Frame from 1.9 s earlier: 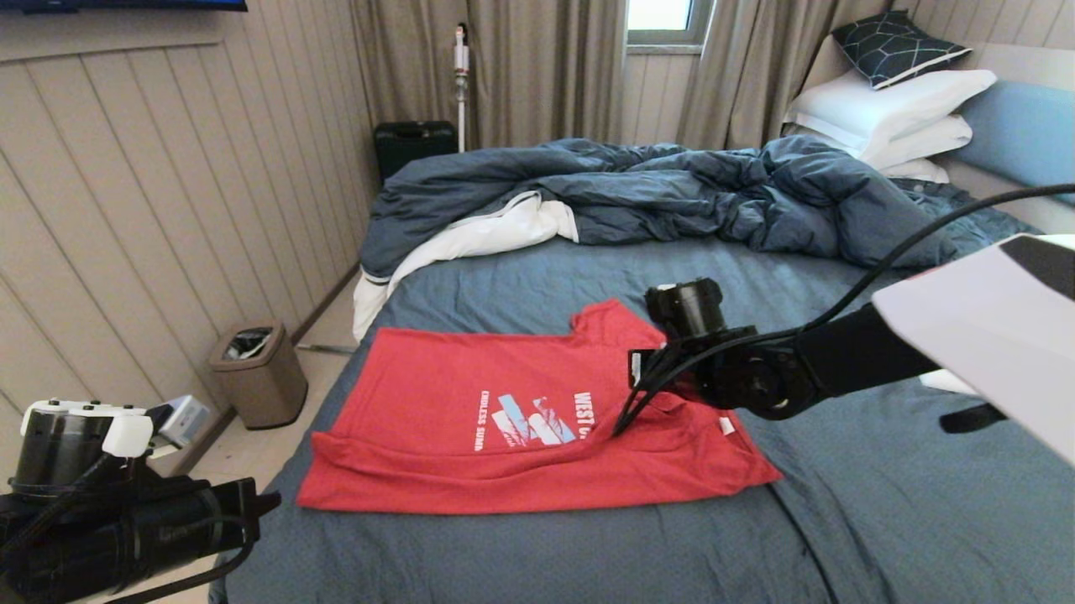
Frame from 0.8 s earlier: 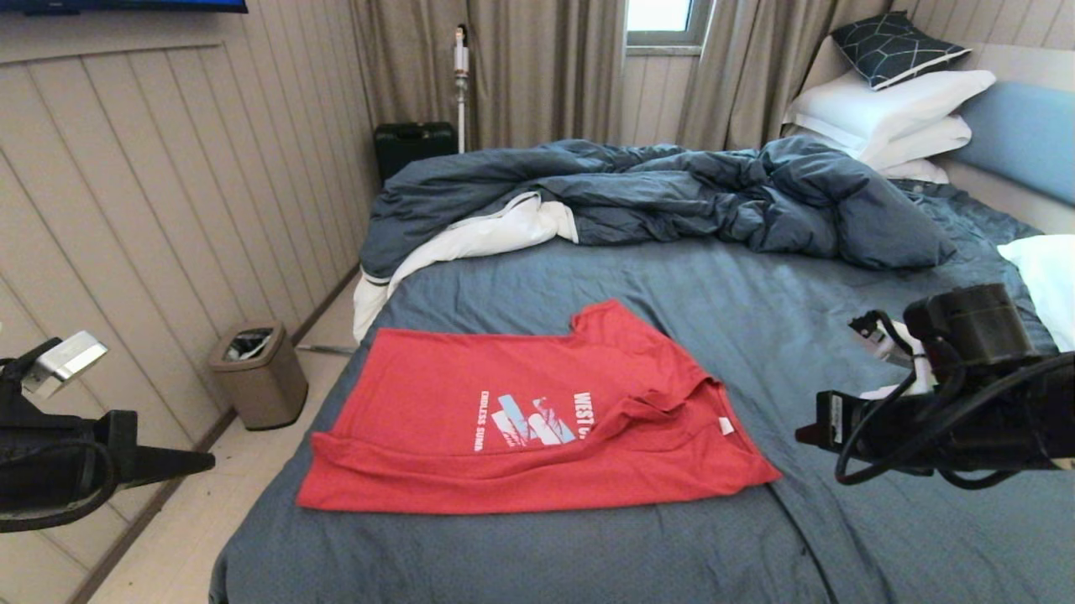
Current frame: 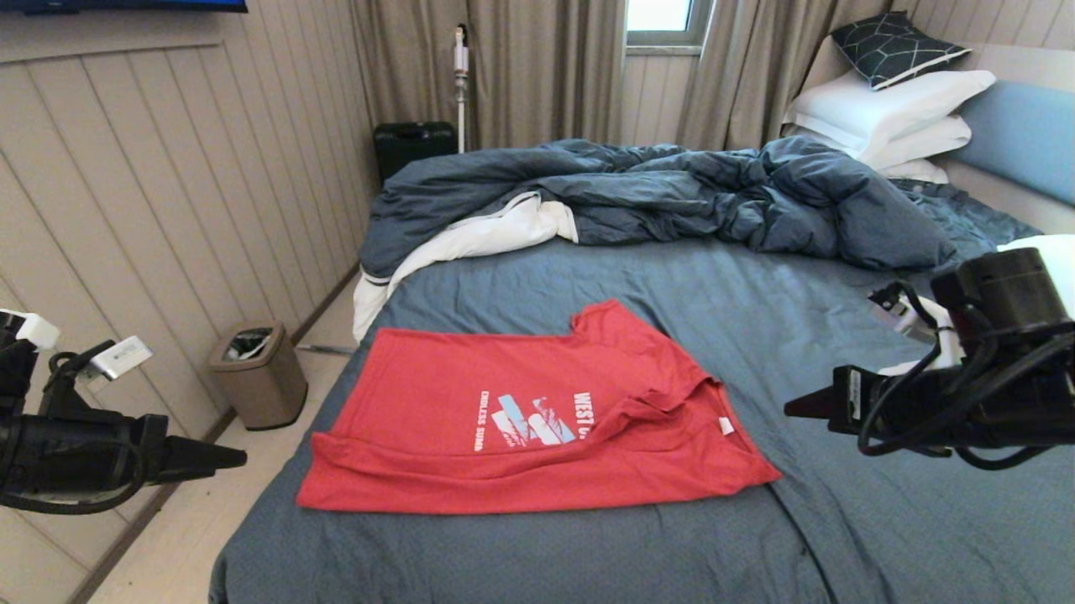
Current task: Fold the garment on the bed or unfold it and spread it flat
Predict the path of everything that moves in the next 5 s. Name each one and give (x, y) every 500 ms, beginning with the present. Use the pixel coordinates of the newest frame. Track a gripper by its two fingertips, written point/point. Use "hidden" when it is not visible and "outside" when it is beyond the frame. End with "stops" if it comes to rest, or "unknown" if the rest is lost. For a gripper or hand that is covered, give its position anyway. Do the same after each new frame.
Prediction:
robot's left gripper: (211, 479)/(244, 466) (216, 496)/(267, 474) (226, 504)/(283, 480) (233, 495)/(298, 472) (259, 489)/(324, 468) (268, 489)/(334, 466) (272, 495)/(341, 468) (284, 489)/(354, 465) (292, 493)/(351, 473) (324, 487)/(326, 487) (324, 489)/(325, 488)
robot's right gripper: (788, 410)/(832, 423) (773, 401)/(840, 422) (765, 392)/(840, 416) (760, 392)/(838, 415) (741, 394)/(814, 416) (728, 405)/(798, 425) (732, 397)/(803, 418) (736, 390)/(807, 411) stops

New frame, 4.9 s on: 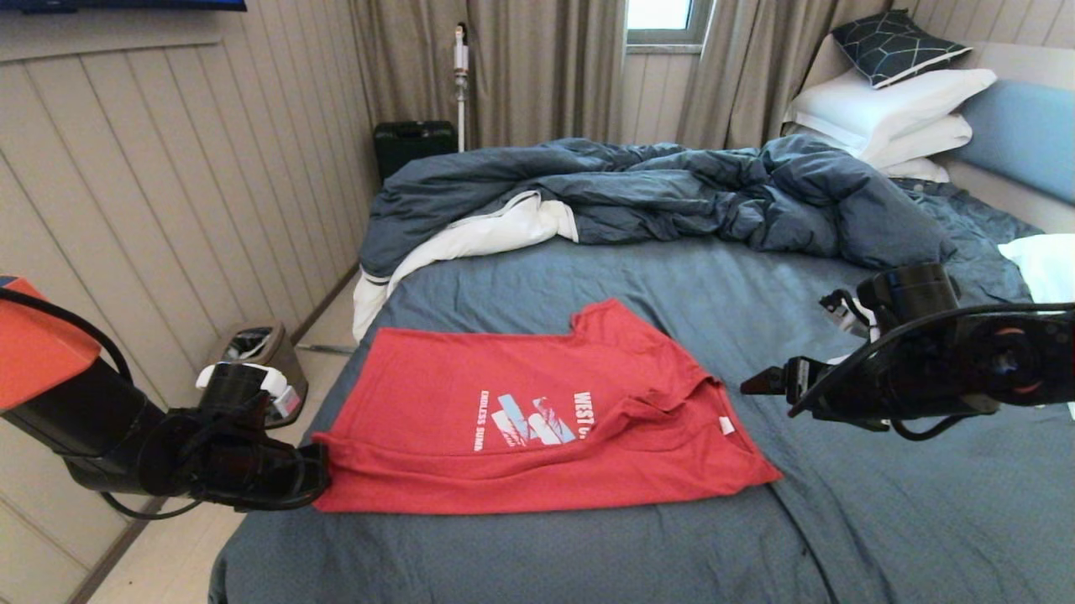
robot's left gripper: (324, 489)/(325, 488) (324, 488)/(325, 487) (325, 485)/(326, 485) (324, 484)/(326, 484) (325, 485)/(326, 485) (323, 489)/(325, 488) (323, 502)/(324, 501) (317, 499)/(318, 498) (312, 500)/(313, 500) (322, 481)/(324, 481) (333, 458)/(334, 458)
robot's right gripper: (745, 391)/(817, 413) (712, 413)/(781, 429) (706, 424)/(774, 435) (698, 432)/(761, 441) (725, 447)/(732, 448) (735, 458)/(737, 459) (752, 466)/(754, 466) (766, 473)/(769, 473) (780, 482)/(782, 482) (770, 467)/(772, 467) (747, 436)/(749, 436)

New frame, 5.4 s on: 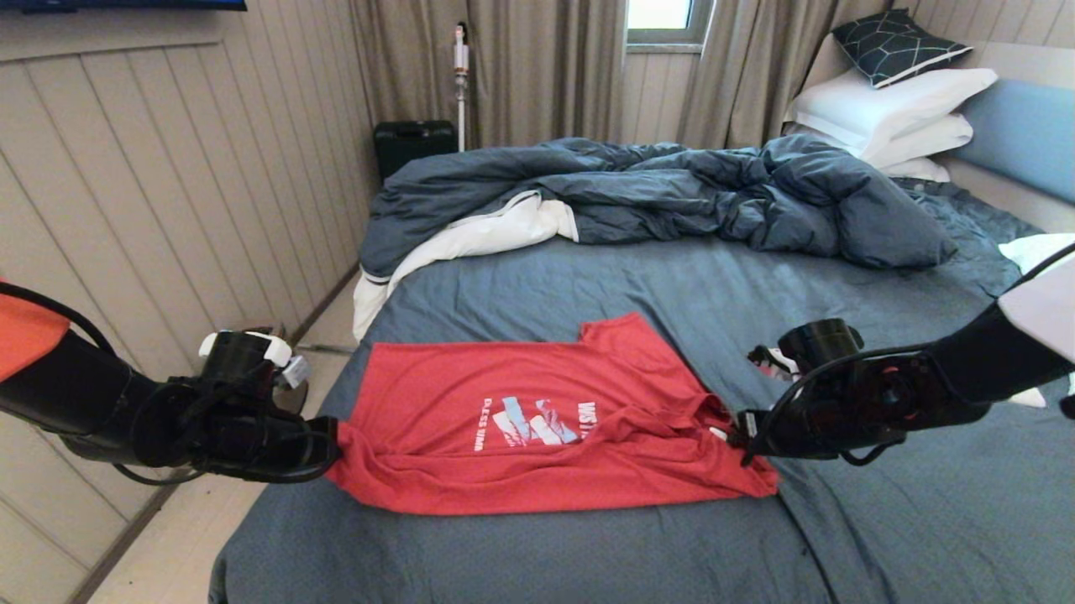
red printed T-shirt: (543, 426) (543, 426) (543, 426) (543, 426) (543, 426) (543, 427) (543, 428) (543, 428) (544, 432) (549, 445) (558, 480)
robot's left gripper: (333, 460)/(335, 460) (331, 460)/(333, 459) (328, 462)/(330, 462) (328, 463)/(330, 463) (330, 465)/(332, 465) (329, 474)/(331, 473) (331, 463)/(333, 463) (321, 472)/(322, 472) (304, 488)/(305, 488) (290, 501)/(291, 501) (275, 523)/(277, 523)
robot's right gripper: (732, 445)/(765, 447) (731, 447)/(786, 451) (720, 441)/(783, 445) (702, 446)/(765, 448) (696, 451)/(746, 452) (723, 462)/(725, 462) (731, 470)/(733, 470) (737, 476)/(739, 476) (759, 488)/(761, 488) (784, 516)/(786, 516) (808, 548)/(810, 547)

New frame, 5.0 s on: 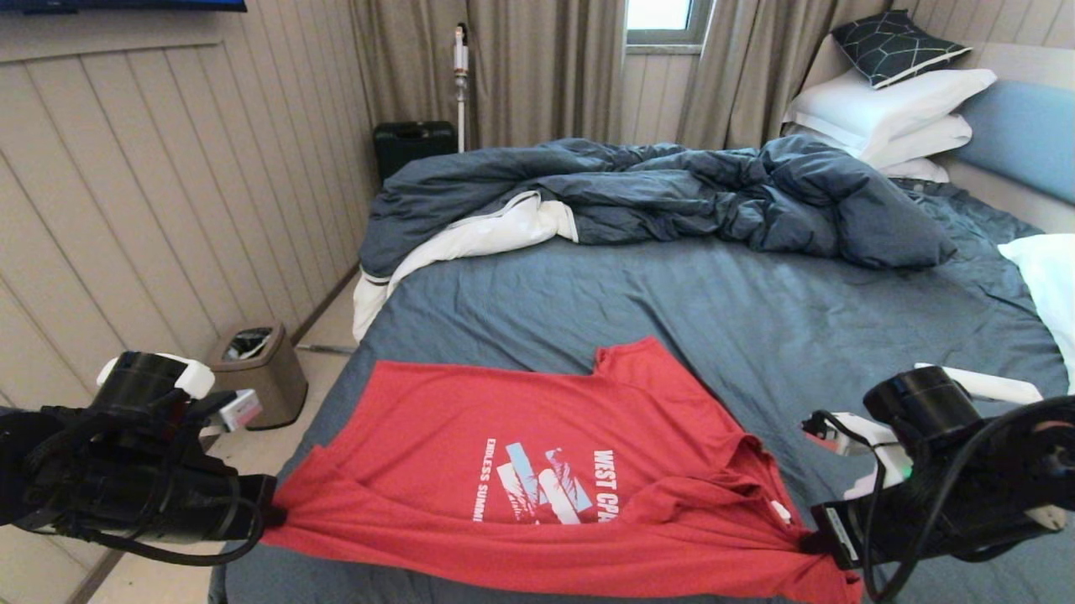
robot's left gripper: (275, 523)/(277, 523) (278, 535)/(280, 535) (259, 527)/(304, 524) (243, 472)/(309, 462) (258, 421)/(301, 411) (302, 378)/(303, 378) (330, 355)/(331, 354) (339, 372)/(367, 358) (347, 368)/(380, 339) (373, 347)/(413, 319) (349, 366)/(401, 353)
robot's right gripper: (808, 548)/(810, 547) (812, 559)/(814, 559) (792, 565)/(835, 558) (787, 493)/(850, 491) (777, 422)/(820, 424) (766, 382)/(768, 382) (748, 374)/(750, 374) (745, 383)/(747, 383) (747, 385)/(749, 386) (771, 394)/(773, 394) (778, 394)/(780, 395)

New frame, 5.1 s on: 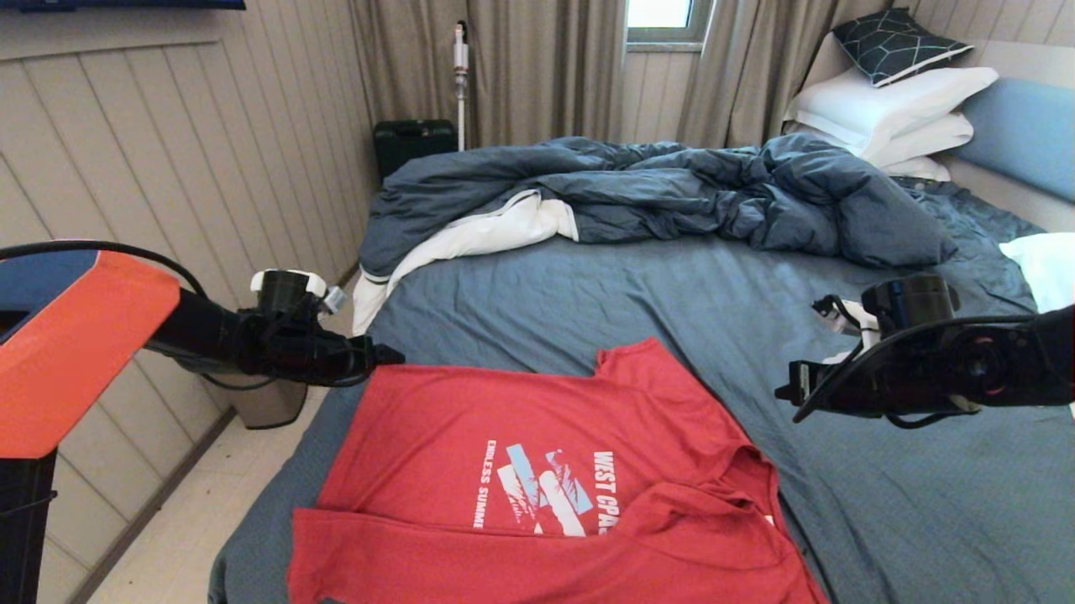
robot's left gripper: (350, 376)/(402, 362) (342, 383)/(397, 370) (348, 386)/(402, 375) (349, 392)/(403, 382) (368, 394)/(383, 391) (372, 385)/(373, 385) (367, 380)/(368, 380) stops
robot's right gripper: (778, 394)/(780, 395) (778, 400)/(780, 400) (778, 402)/(779, 403) (779, 404)/(781, 404) (789, 402)/(791, 402) (787, 402)/(789, 402) (757, 388)/(765, 389) (711, 375)/(748, 384) (688, 364)/(737, 373) (664, 362)/(714, 370) (652, 367)/(703, 374)

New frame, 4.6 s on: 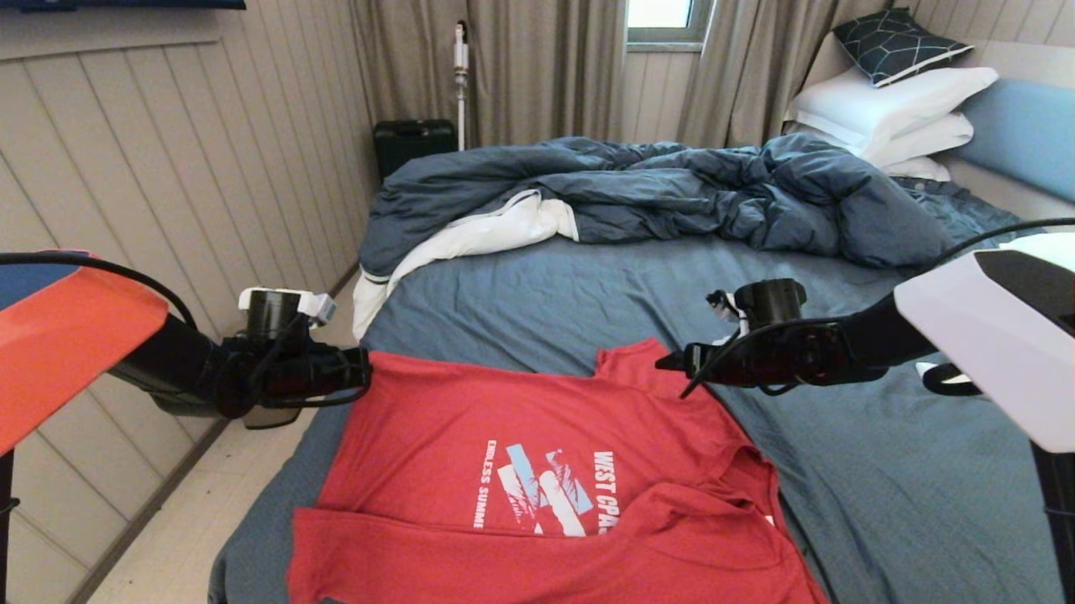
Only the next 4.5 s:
red printed T-shirt: (549, 492) (549, 492) (549, 492) (549, 492) (549, 492) (549, 491) (548, 490) (548, 496) (551, 508) (553, 518)
robot's left gripper: (366, 374)/(367, 373) (366, 374)/(368, 374) (367, 375)/(368, 375) (367, 376)/(368, 376) (367, 376)/(368, 376) (367, 373)/(368, 373) (362, 364)/(364, 364) (351, 379)/(352, 379) (333, 418)/(335, 418) (327, 447)/(328, 447)
robot's right gripper: (660, 364)/(710, 371) (652, 368)/(703, 375) (650, 373)/(701, 379) (654, 373)/(705, 380) (650, 377)/(694, 383) (677, 378)/(679, 378) (688, 369)/(689, 369) (708, 383)/(710, 383) (746, 410)/(747, 411) (755, 434)/(757, 435)

